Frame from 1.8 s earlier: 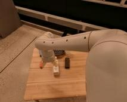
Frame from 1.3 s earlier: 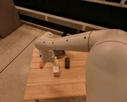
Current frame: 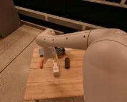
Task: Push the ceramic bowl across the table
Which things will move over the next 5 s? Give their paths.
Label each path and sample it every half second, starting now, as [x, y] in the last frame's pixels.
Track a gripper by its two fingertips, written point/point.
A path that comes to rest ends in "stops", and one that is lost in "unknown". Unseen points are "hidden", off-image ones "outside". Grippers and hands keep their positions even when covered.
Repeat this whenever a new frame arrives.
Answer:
robot's right gripper: [46, 63]/[58, 62] [48, 55]/[59, 54] [50, 52]/[61, 51] [51, 54]/[62, 53] [52, 56]/[62, 56] [52, 58]/[61, 58] [52, 60]/[62, 59] [53, 52]/[62, 51] [48, 48]/[57, 46] [43, 44]/[53, 42] [48, 51]/[57, 49]

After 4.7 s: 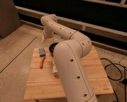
dark ceramic bowl: [57, 49] [57, 49] [57, 49] [57, 49] [57, 49] [57, 49] [57, 49] [57, 49] [57, 49] [56, 48] [56, 46]
robot's right gripper: [43, 45]/[53, 42] [50, 53]/[59, 51] [49, 56]/[59, 55] [49, 58]/[59, 56] [49, 58]/[59, 56] [49, 59]/[59, 57] [50, 61]/[59, 59] [53, 65]/[63, 64] [52, 62]/[61, 59] [50, 60]/[58, 56] [53, 57]/[60, 53]

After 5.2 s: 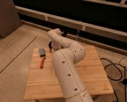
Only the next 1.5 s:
dark ceramic bowl: [56, 46] [56, 45] [56, 45] [56, 43]
robot's right gripper: [54, 56]/[61, 52] [54, 56]/[61, 52] [54, 54]/[61, 50] [53, 47]/[59, 42]

